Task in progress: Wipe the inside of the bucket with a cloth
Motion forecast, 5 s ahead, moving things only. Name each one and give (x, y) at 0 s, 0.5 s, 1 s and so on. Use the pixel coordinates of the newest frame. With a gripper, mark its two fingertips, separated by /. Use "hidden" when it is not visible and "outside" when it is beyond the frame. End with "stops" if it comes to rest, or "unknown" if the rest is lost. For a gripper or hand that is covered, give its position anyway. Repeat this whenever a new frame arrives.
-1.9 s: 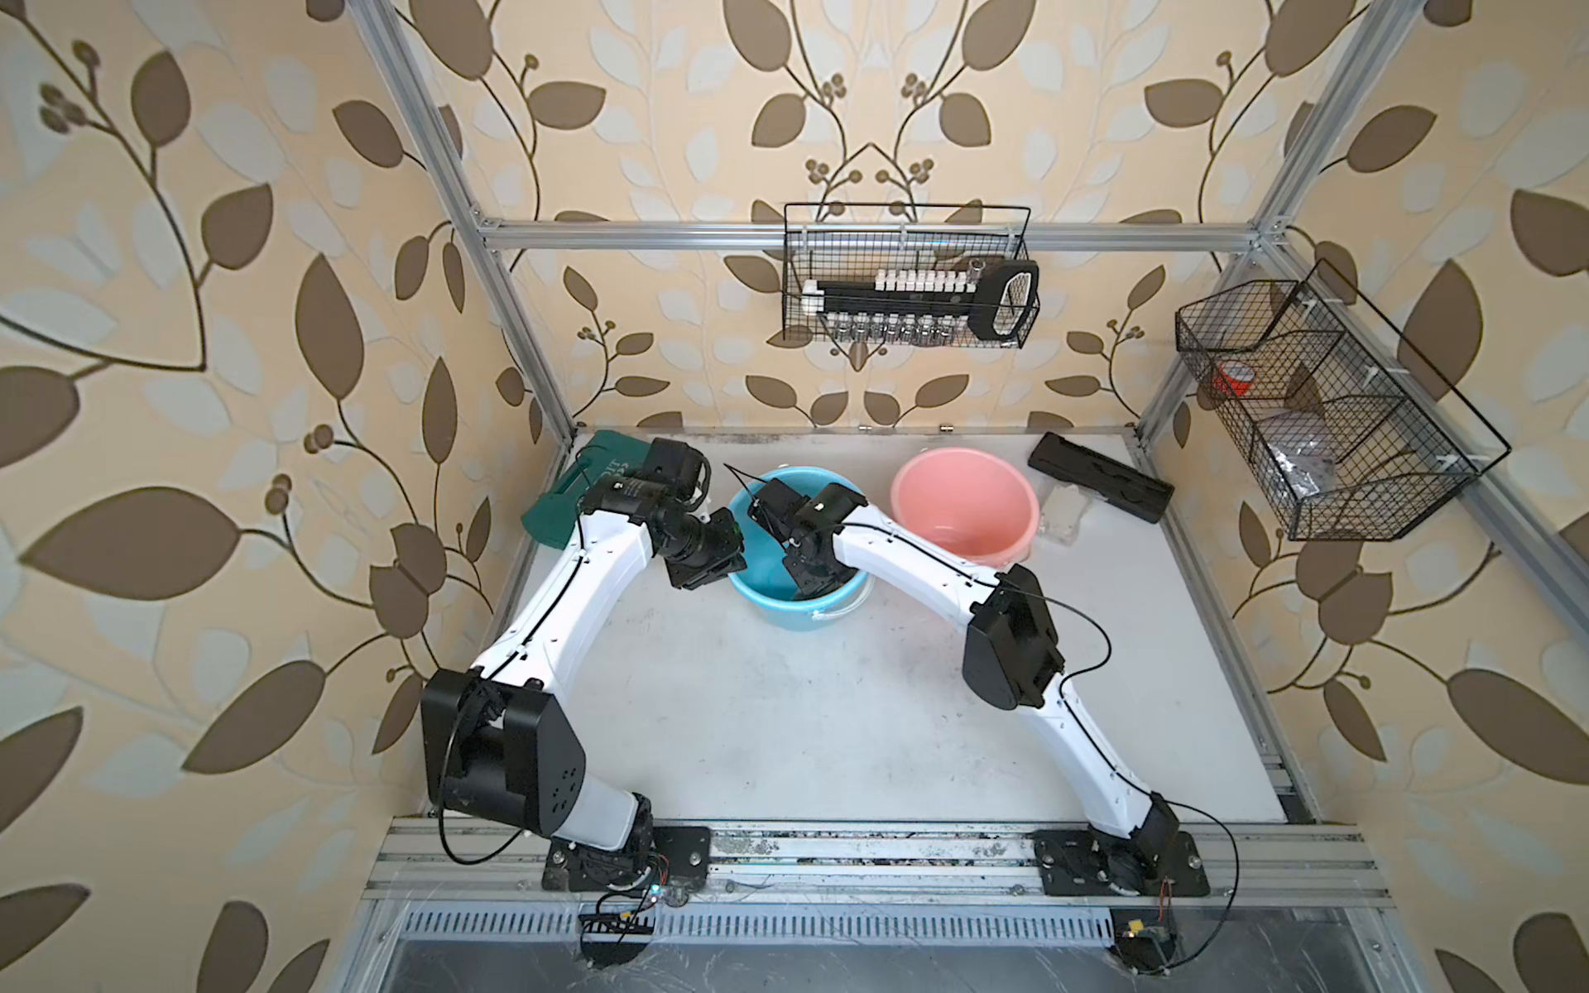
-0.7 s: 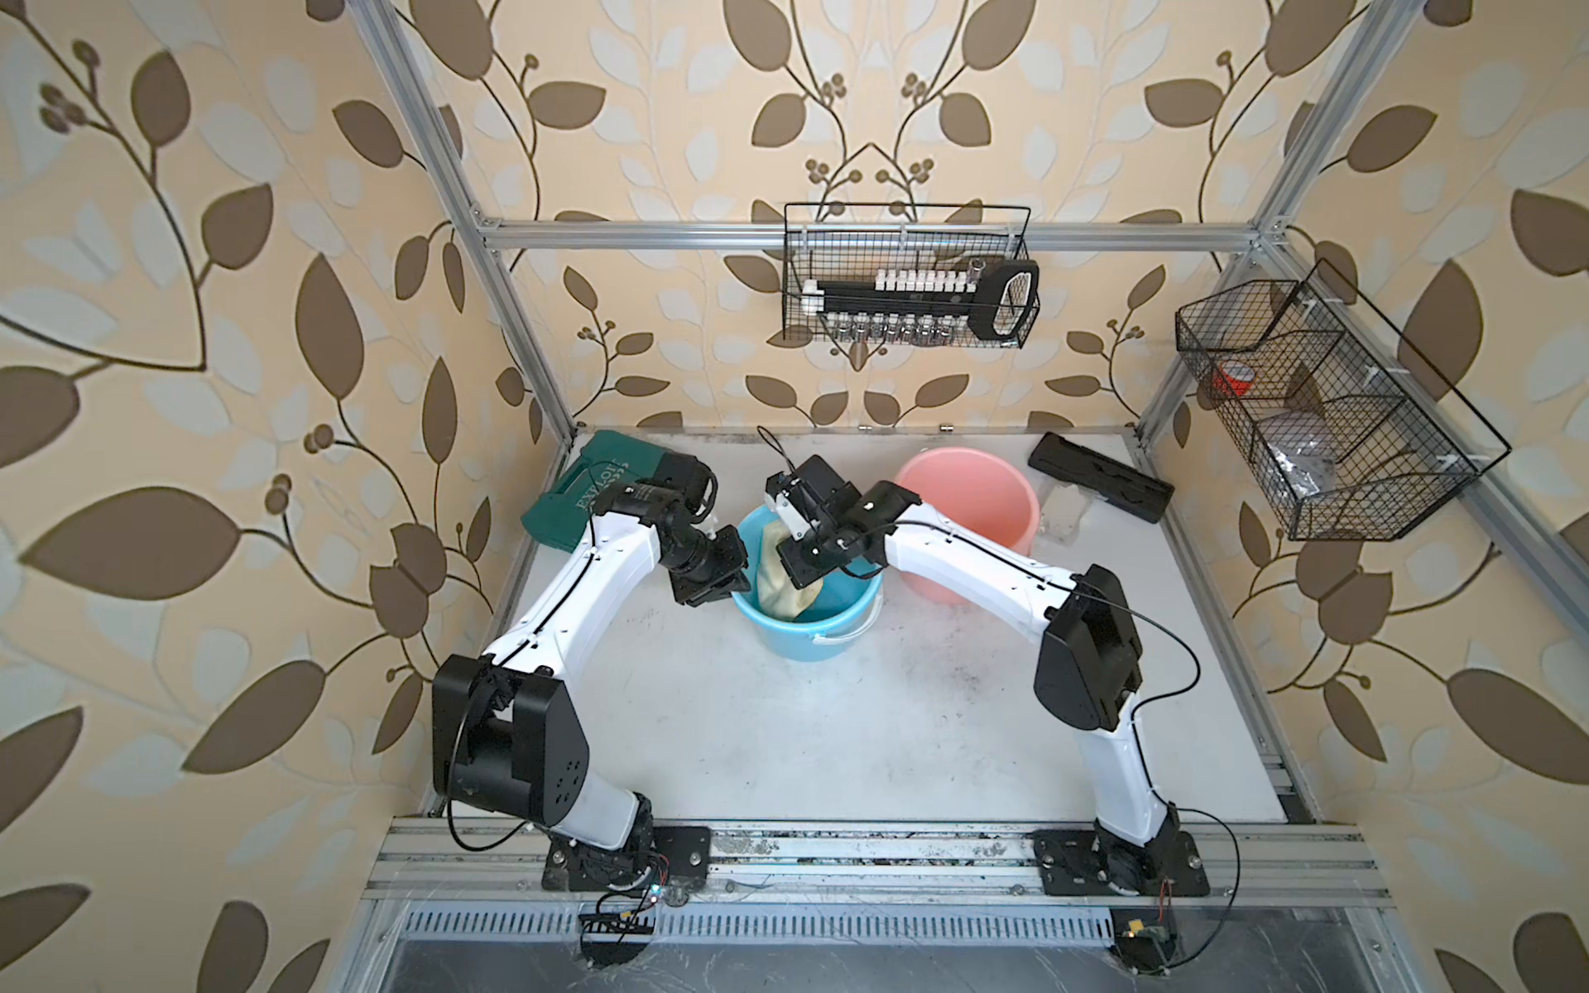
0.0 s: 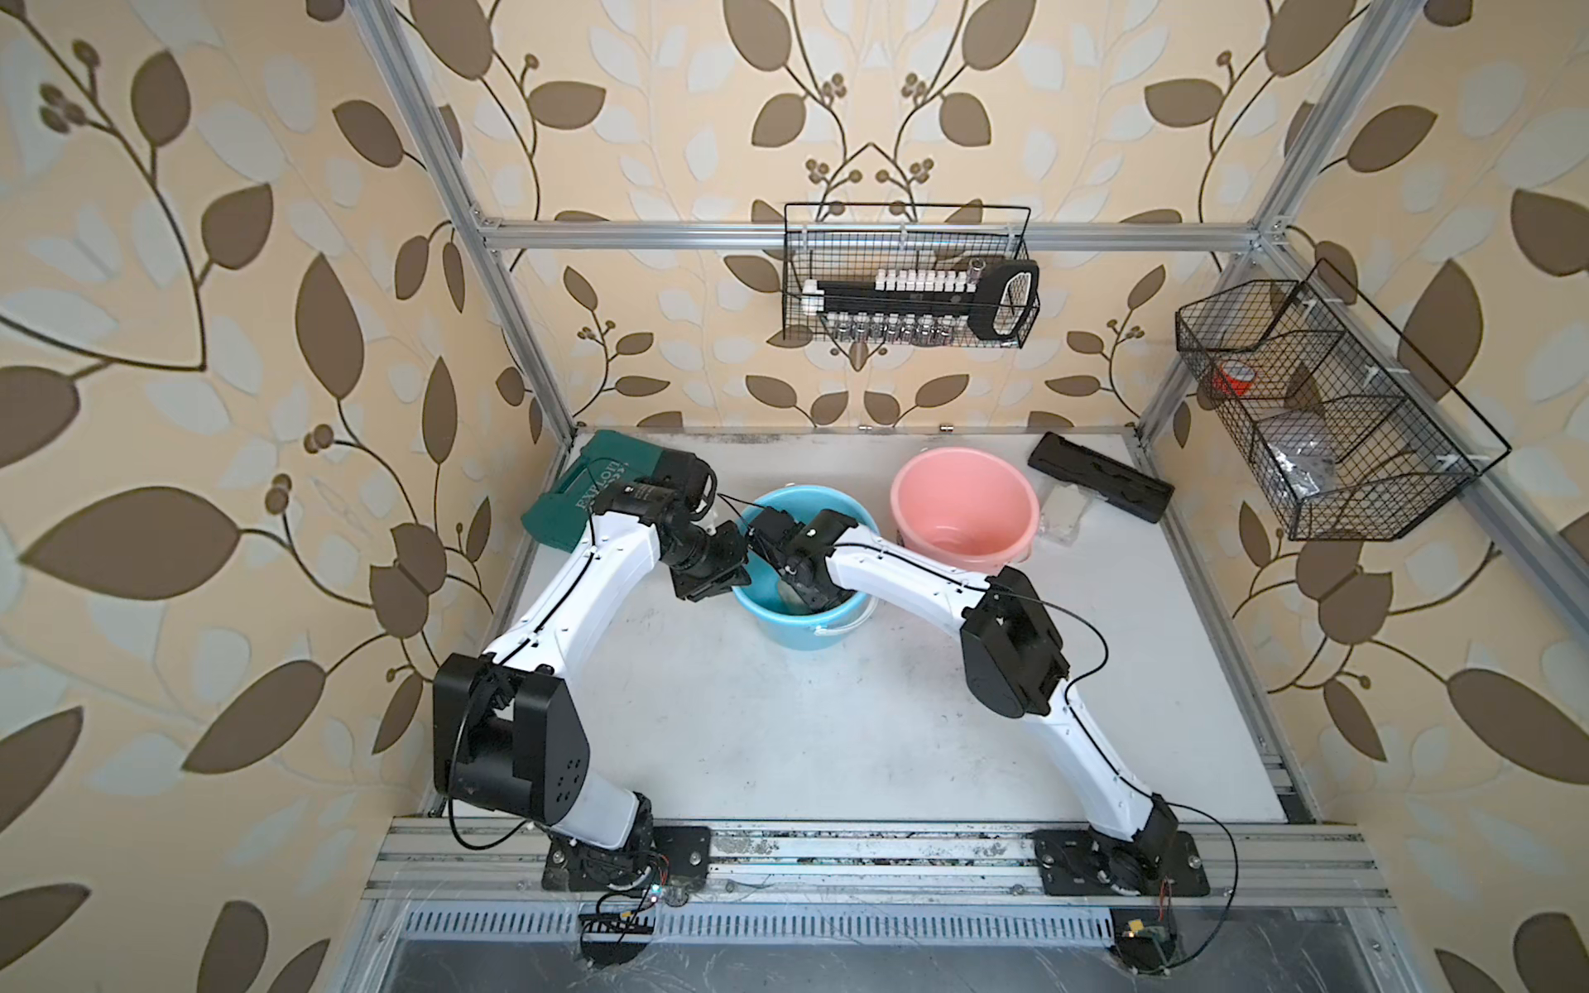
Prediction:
pale yellow cloth: (799, 596) (792, 590) (782, 588) (772, 608) (782, 581) (806, 600) (806, 604) (780, 606) (740, 586) (760, 599) (794, 599)
robot's left gripper: (744, 585)/(749, 582) (741, 580)/(745, 577) (734, 582)/(739, 579) (730, 596)/(736, 594) (727, 585)/(733, 583) (729, 582)/(735, 580) (736, 577)/(742, 575) (721, 580)/(727, 578) (704, 562)/(710, 561) (707, 565)/(713, 564) (713, 552)/(719, 551)
robot's right gripper: (839, 576)/(841, 575) (812, 595)/(814, 594) (755, 616)/(757, 615) (766, 639)/(768, 639) (796, 588)/(798, 587) (833, 594)/(834, 592) (841, 613)/(843, 611) (793, 656)/(794, 656) (730, 616)/(732, 616) (775, 639)/(777, 638) (835, 583)/(837, 581)

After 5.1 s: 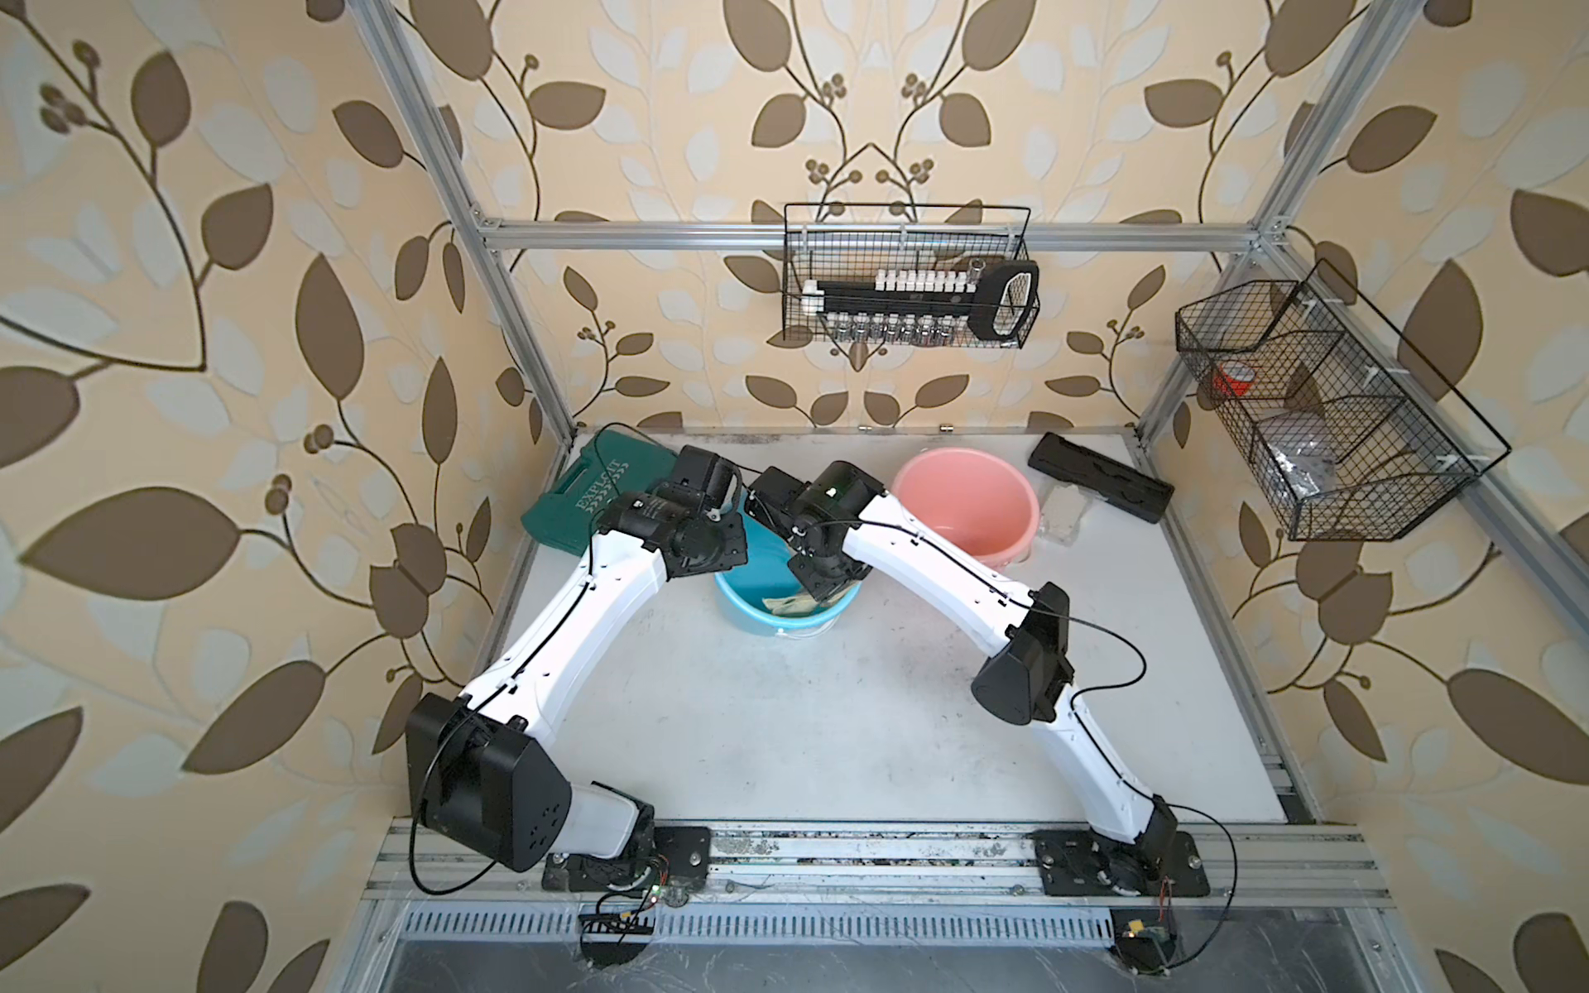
blue bucket: (787, 559) (794, 564) (787, 568) (785, 561) (782, 552) (796, 560) (817, 571) (788, 564) (782, 539) (788, 512) (807, 521)
pale yellow cloth: (799, 598) (797, 606) (760, 588) (787, 585) (818, 581) (817, 564) (799, 529) (828, 566) (861, 629) (997, 644) (1072, 626)
robot's left gripper: (715, 550)/(721, 549) (721, 552)/(727, 551) (712, 558)/(718, 557) (713, 556)/(719, 556) (715, 544)/(721, 543) (733, 553)/(739, 552) (745, 559)/(751, 557) (720, 550)/(726, 549) (717, 529)/(723, 527) (716, 514)/(722, 511) (743, 528)/(748, 525)
robot's right gripper: (840, 576)/(842, 575) (829, 609)/(831, 607) (762, 618)/(764, 618) (826, 613)/(828, 612) (856, 549)/(858, 547) (825, 528)/(827, 527) (824, 491)/(827, 489) (868, 540)/(870, 538) (888, 633)/(890, 631) (1016, 631)/(1019, 630) (1084, 625)/(1087, 626)

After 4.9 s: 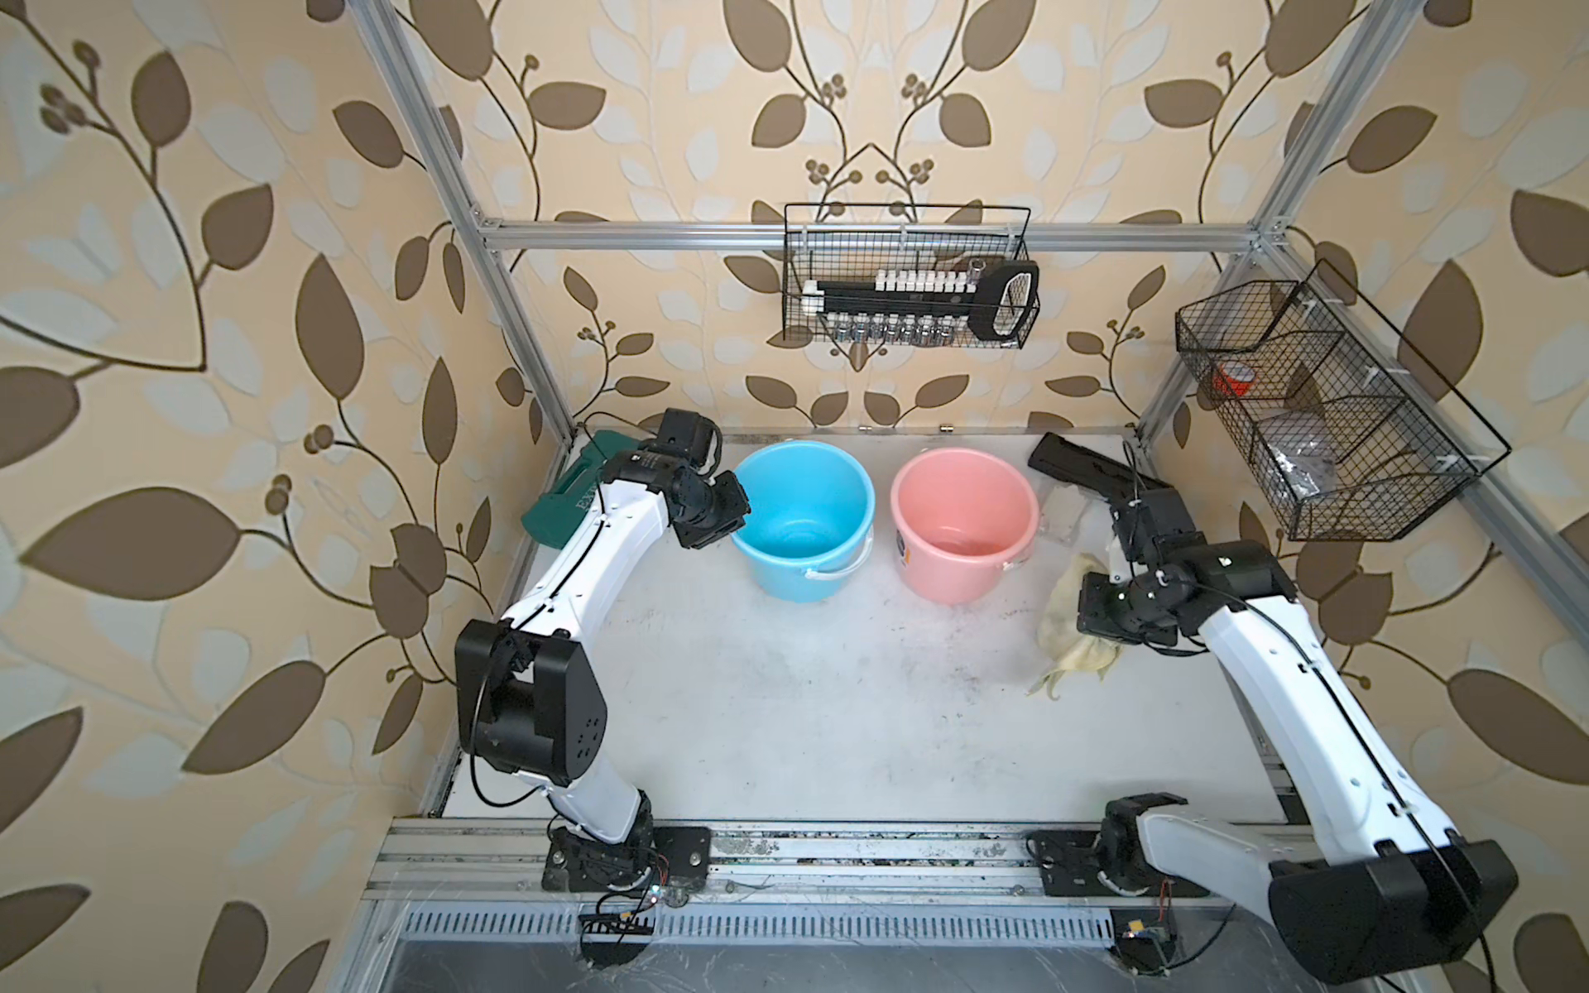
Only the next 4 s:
blue bucket: (802, 519) (829, 531) stops
pale yellow cloth: (1075, 626) (1058, 626) (1053, 631) (1048, 631) stops
robot's left gripper: (737, 524)/(742, 521) (768, 535)/(773, 532) (766, 537)/(771, 535) (755, 542)/(778, 531) (701, 511)/(760, 487) (596, 576)/(654, 545) (603, 592)/(661, 572) (628, 586)/(686, 576) (646, 588)/(704, 586)
robot's right gripper: (1090, 623)/(1093, 623) (1079, 618)/(1081, 619) (1070, 627)/(1089, 635) (1058, 609)/(1121, 636) (1079, 553)/(1144, 582) (1077, 557)/(1141, 575) (1067, 564)/(1128, 579) (1048, 568)/(1107, 576) (1030, 565)/(1088, 567)

